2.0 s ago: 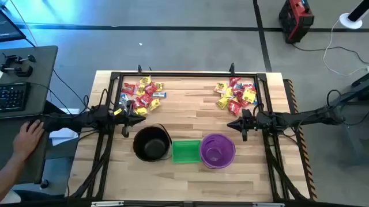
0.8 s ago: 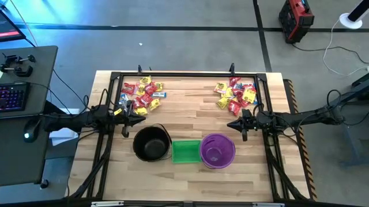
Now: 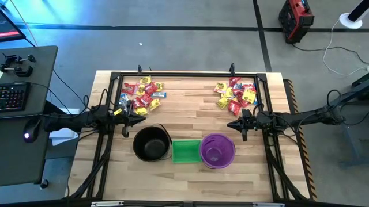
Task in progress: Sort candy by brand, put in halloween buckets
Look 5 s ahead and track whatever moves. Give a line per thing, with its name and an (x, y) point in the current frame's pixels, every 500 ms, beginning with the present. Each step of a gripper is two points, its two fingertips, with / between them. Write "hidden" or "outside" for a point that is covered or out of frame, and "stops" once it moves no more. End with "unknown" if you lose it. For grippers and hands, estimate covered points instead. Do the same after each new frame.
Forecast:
robot's right gripper: (227, 125)/(227, 125) (227, 125)/(227, 125) (227, 125)/(227, 125) (237, 99)/(237, 99) (230, 89)/(230, 89) (225, 97)/(230, 99) (224, 99)/(230, 101) (224, 99)/(230, 102) (223, 99)/(229, 102) (223, 100)/(229, 103) (224, 101)/(225, 101)

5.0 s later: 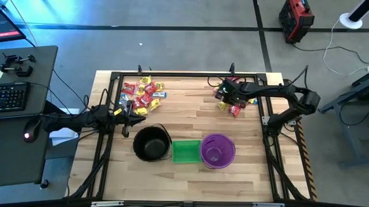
yellow candy packet: (223, 105) (218, 123) (214, 149) (213, 158) stops
yellow candy packet: (249, 97) hidden (249, 96) hidden hidden hidden (249, 96) hidden hidden hidden (216, 139)
robot's right gripper: (224, 101)/(225, 101) (217, 121)/(217, 121) (219, 149)/(220, 148) (216, 138)/(218, 131) (232, 111)/(239, 110) (239, 96)/(246, 98) (247, 94)/(253, 97) (244, 96)/(250, 99) (247, 98)/(248, 98) (236, 92)/(236, 92) (220, 144)/(221, 144)

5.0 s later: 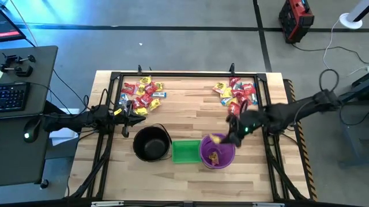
yellow candy packet: (216, 139) (215, 148) (214, 151) stops
yellow candy packet: (154, 104) (154, 104) (154, 104) (154, 104) (154, 104) (154, 104) (154, 104) (154, 104) (168, 113) (192, 127) (217, 141)
robot's right gripper: (220, 144)/(221, 144) (222, 159)/(223, 157) (214, 112)/(218, 107) (215, 89)/(222, 87) (183, 92)/(188, 89) (158, 102)/(163, 101) (157, 102)/(162, 105) (155, 102)/(160, 105) (157, 103)/(157, 103) (174, 96)/(174, 96) (216, 129)/(216, 129)

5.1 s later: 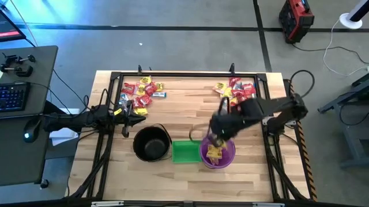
robot's left gripper: (146, 119)/(146, 119) (146, 119)/(146, 119) (146, 119)/(146, 119) (146, 119)/(146, 119) (146, 119)/(146, 119) (146, 119)/(146, 119) (146, 119)/(146, 119) (146, 118)/(146, 118) (140, 99)/(140, 99) (155, 90)/(155, 90) (158, 84)/(163, 87)
robot's right gripper: (221, 138)/(221, 138) (221, 147)/(222, 147) (193, 135)/(197, 131) (161, 92)/(166, 93) (156, 85)/(162, 85) (155, 88)/(161, 88) (186, 88)/(186, 88) (210, 113)/(210, 113) (219, 107)/(219, 107) (217, 101)/(217, 101) (217, 103)/(217, 103)

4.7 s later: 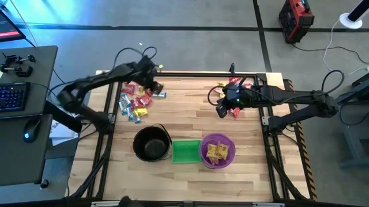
yellow candy packet: (158, 87) (158, 87) hidden hidden hidden (215, 150) (213, 152) stops
robot's left gripper: (157, 88)/(158, 88) (160, 81)/(165, 84) (157, 84)/(162, 87) (162, 80)/(162, 80) (192, 111)/(192, 111) (216, 144)/(216, 145) (214, 144)/(213, 149) (185, 95)/(185, 100) (164, 101)/(165, 106) (163, 99)/(164, 103) (162, 93)/(164, 98)
robot's right gripper: (218, 102)/(218, 102) (217, 102)/(217, 102) (218, 100)/(218, 100) (217, 96)/(218, 96) (229, 81)/(229, 80) (231, 83)/(231, 83) (230, 85)/(232, 84) (218, 86)/(224, 85) (215, 91)/(219, 88) (217, 92)/(221, 89) (218, 86)/(218, 86)

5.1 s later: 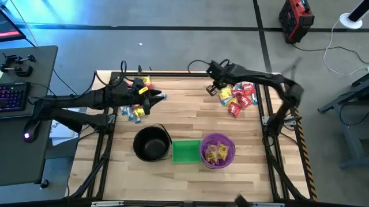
yellow candy packet: (218, 89) (219, 120) (216, 134) (212, 149) (210, 158) stops
yellow candy packet: (141, 111) (141, 111) (141, 111) (141, 111) (141, 111) hidden hidden hidden (189, 115) (215, 141) (216, 149)
robot's left gripper: (161, 92)/(164, 96) (164, 81)/(167, 84) (170, 81)/(172, 85) (164, 81)/(167, 86) (136, 105)/(140, 108) (135, 114)/(140, 116) (142, 110)/(144, 111) (151, 105)/(151, 105) (184, 118)/(184, 118) (212, 142)/(212, 142) (211, 141)/(210, 145)
robot's right gripper: (217, 85)/(217, 84) (223, 119)/(223, 119) (217, 151)/(217, 151) (216, 148)/(220, 142) (213, 132)/(218, 125) (212, 126)/(217, 120) (211, 126)/(217, 120) (212, 126)/(218, 120) (222, 104)/(228, 99) (224, 101)/(230, 96) (224, 101)/(230, 96)

